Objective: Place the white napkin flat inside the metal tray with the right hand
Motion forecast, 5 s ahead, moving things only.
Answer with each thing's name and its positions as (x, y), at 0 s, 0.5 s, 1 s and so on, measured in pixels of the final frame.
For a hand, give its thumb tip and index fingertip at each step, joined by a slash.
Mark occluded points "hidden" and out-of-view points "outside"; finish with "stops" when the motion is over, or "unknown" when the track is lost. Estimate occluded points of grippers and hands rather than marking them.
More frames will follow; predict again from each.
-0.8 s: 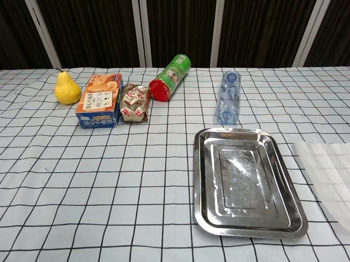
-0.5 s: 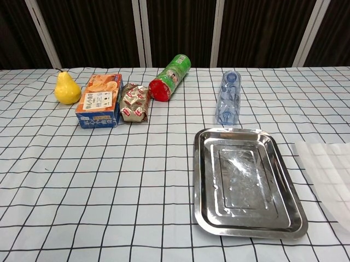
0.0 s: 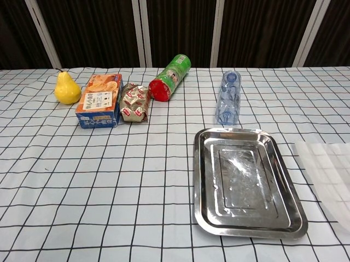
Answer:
white napkin: (339, 181) (339, 181) (339, 181) (339, 181) (338, 179) (336, 178) (333, 176) (305, 146) (265, 152) (247, 169) (258, 180)
right robot hand: outside outside outside outside outside outside outside (328, 125)/(329, 120) (297, 154)/(298, 149) (286, 188)/(285, 183) (300, 209)/(299, 204)

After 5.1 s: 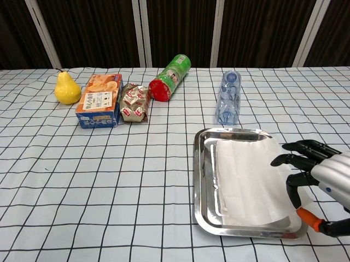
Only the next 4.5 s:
white napkin: (258, 181) (254, 180) (255, 181) (255, 182) (255, 182) (255, 182) (253, 181) (247, 182) stops
right robot hand: (299, 211)/(297, 206) (293, 208)/(293, 204) (299, 216)/(260, 157) (297, 219)/(258, 154) (312, 183)/(261, 154) (298, 205)/(259, 191) (292, 210)/(258, 195) (287, 212)/(252, 197) (312, 163)/(266, 138) outside

